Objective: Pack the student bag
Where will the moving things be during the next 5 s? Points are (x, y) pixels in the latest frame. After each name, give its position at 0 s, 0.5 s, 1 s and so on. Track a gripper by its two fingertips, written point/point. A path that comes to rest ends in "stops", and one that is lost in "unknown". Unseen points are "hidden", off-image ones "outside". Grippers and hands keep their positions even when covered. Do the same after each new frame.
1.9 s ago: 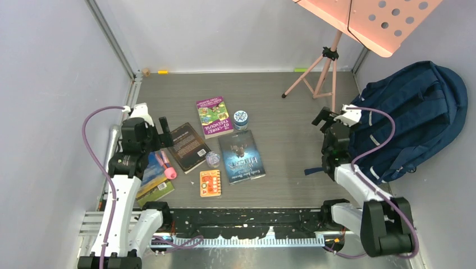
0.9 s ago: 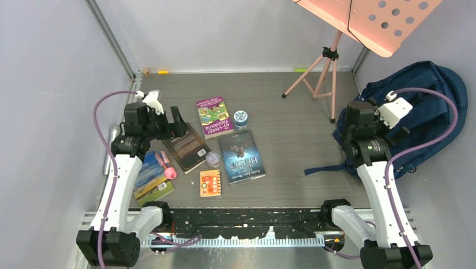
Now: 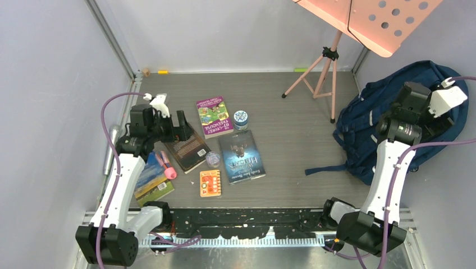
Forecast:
navy blue backpack: (403, 123) (394, 122) (382, 122) (365, 123) (338, 138) (311, 152) (309, 153) (308, 154) (309, 154) stops
robot's left gripper: (173, 132)/(193, 131) (175, 132)/(195, 132) (179, 132)/(199, 133) (182, 132)/(201, 134) (181, 132)/(201, 134) (178, 131)/(198, 133) (186, 134)/(206, 139) (205, 151)/(223, 159) (213, 168)/(230, 174) (214, 167)/(231, 173) (227, 167)/(243, 178)
robot's right gripper: (410, 107)/(428, 129) (406, 106)/(407, 106) (374, 115)/(375, 116) (344, 115)/(346, 116) (292, 117)/(294, 117) (245, 139)/(254, 137) (232, 139)/(253, 133) (272, 142)/(292, 138) (269, 162)/(286, 152) (272, 155)/(285, 148) (281, 147)/(282, 147)

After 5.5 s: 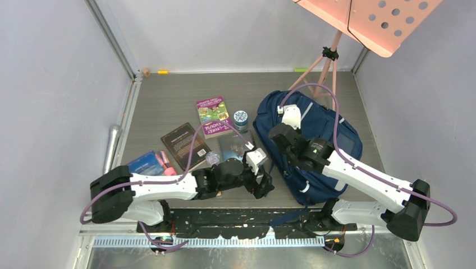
navy blue backpack: (309, 146) (307, 148) (306, 149) (306, 149) (306, 149) (306, 151) (306, 151) (306, 151) (306, 153) (303, 157) (299, 160)
robot's left gripper: (262, 170)/(274, 185) (276, 172)/(283, 181) (281, 172)/(285, 177) (284, 175)/(285, 176) (279, 174)/(280, 174) (277, 172)/(281, 176) (278, 174)/(285, 181) (284, 172)/(288, 175) (283, 174)/(283, 174) (273, 175)/(274, 175) (267, 177)/(267, 177)
robot's right gripper: (284, 139)/(287, 139) (282, 141)/(286, 141) (283, 141)/(286, 141) (283, 141)/(287, 141) (283, 141)/(286, 141) (283, 143)/(287, 142) (283, 143)/(287, 143) (283, 143)/(287, 143) (283, 141)/(287, 141) (277, 140)/(284, 139) (271, 167)/(286, 161)

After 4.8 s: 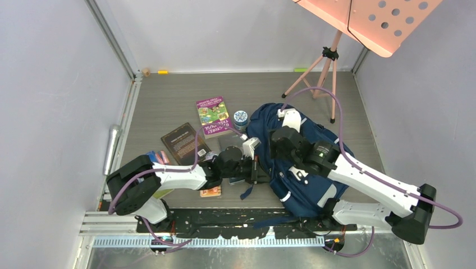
navy blue backpack: (300, 159) (297, 161) (294, 161) (294, 162) (296, 164) stops
robot's left gripper: (271, 178)/(271, 178) (265, 177)/(265, 177) (261, 172)/(262, 172) (247, 164)/(247, 164) (234, 155)/(242, 160) (241, 165)/(249, 175) (250, 161)/(256, 168) (253, 166)/(253, 166) (242, 149)/(243, 150) (240, 137)/(241, 137) (228, 153)/(237, 154)
robot's right gripper: (272, 147)/(288, 145) (268, 184)/(282, 175) (272, 177)/(272, 177) (265, 172)/(265, 172) (275, 181)/(275, 181) (275, 181)/(275, 181) (275, 180)/(275, 180) (276, 180)/(276, 180) (275, 182)/(275, 182) (275, 185)/(277, 185) (265, 175)/(282, 168)

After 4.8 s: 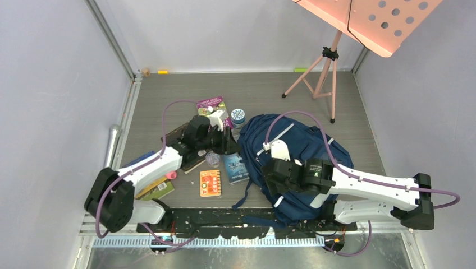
robot's left gripper: (235, 147)/(240, 148) (222, 150)/(234, 152) (208, 154)/(224, 154) (208, 158)/(222, 159) (234, 164)/(244, 171) (245, 165)/(254, 176) (246, 157)/(255, 167) (252, 162)/(253, 162) (247, 155)/(248, 156) (245, 153)/(246, 153) (241, 157)/(242, 158)
robot's right gripper: (270, 185)/(285, 177) (253, 157)/(272, 152) (243, 147)/(262, 141) (256, 141)/(258, 141) (259, 140)/(259, 140) (259, 142)/(259, 142) (258, 143)/(258, 142) (258, 143)/(258, 143) (257, 147)/(257, 147) (255, 149)/(256, 149) (255, 158)/(267, 154)

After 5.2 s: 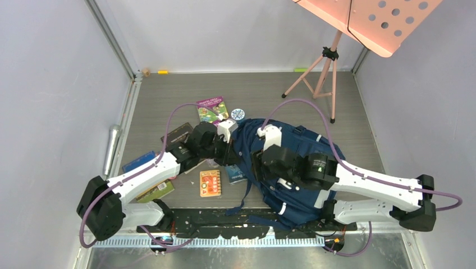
robot's left gripper: (239, 160)/(240, 161) (238, 161)/(239, 162) (237, 162)/(238, 162) (235, 157)/(236, 157) (235, 145)/(236, 145) (232, 138)/(233, 138) (236, 136)/(237, 136) (231, 141)/(231, 141) (228, 139)/(229, 139) stops
robot's right gripper: (252, 169)/(266, 162) (247, 168)/(257, 164) (244, 159)/(249, 157) (247, 160)/(247, 160) (249, 166)/(249, 166) (250, 168)/(250, 168) (253, 167)/(255, 165) (238, 148)/(256, 143) (229, 148)/(246, 144) (234, 148)/(244, 145) (243, 146)/(243, 146)

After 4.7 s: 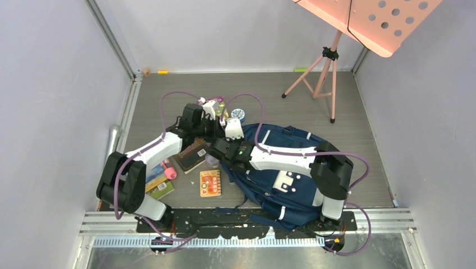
navy blue backpack: (280, 175) (279, 176) (274, 178) (269, 182) (267, 183) (268, 180) (269, 179) (269, 178) (269, 175) (269, 163) (278, 158)
robot's left gripper: (227, 138)/(228, 138) (228, 137)/(229, 137) (227, 133)/(228, 133) (228, 130)/(229, 130) (232, 129)/(233, 129) (211, 123)/(226, 124) (214, 146)/(227, 148) (217, 149)/(218, 149) (216, 146)/(217, 146) (211, 144)/(212, 144) (228, 141)/(229, 141)
robot's right gripper: (240, 146)/(241, 145) (244, 145)/(244, 145) (243, 153)/(243, 153) (242, 161)/(242, 161) (244, 161)/(244, 161) (254, 152)/(254, 152) (253, 151)/(253, 151) (261, 144)/(261, 144) (285, 134)/(285, 134) (304, 119)/(304, 119) (305, 114)/(305, 114)

